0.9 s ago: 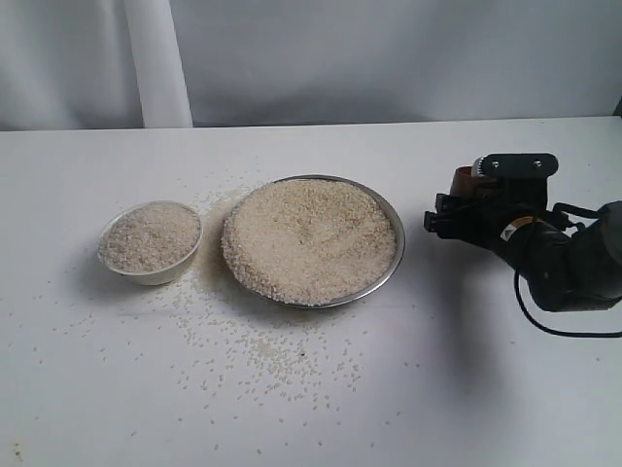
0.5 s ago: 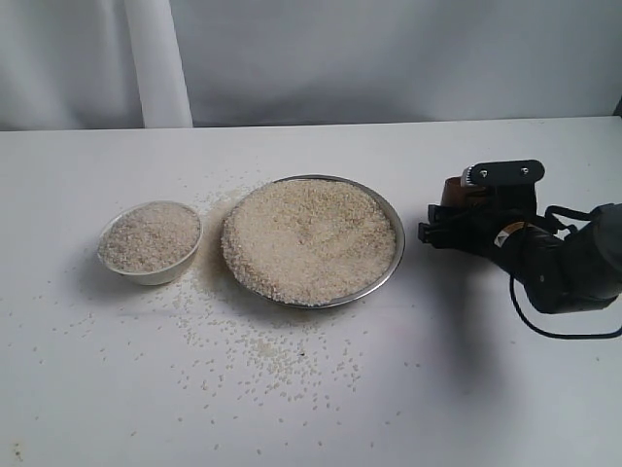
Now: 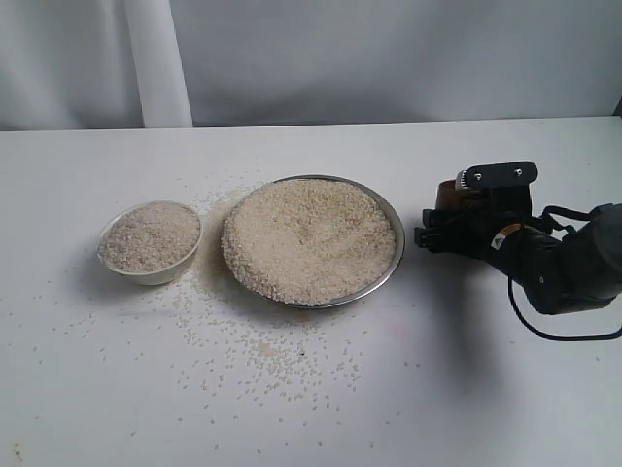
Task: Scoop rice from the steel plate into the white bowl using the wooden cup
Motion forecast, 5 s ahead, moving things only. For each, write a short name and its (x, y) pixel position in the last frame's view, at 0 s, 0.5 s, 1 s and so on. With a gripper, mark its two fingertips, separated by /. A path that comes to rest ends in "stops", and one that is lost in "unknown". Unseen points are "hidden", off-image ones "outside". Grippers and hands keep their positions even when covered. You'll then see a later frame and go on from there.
robot's right gripper: (428, 217)/(480, 211) (420, 213)/(488, 204) (460, 129)/(538, 120) outside outside outside outside outside outside stops

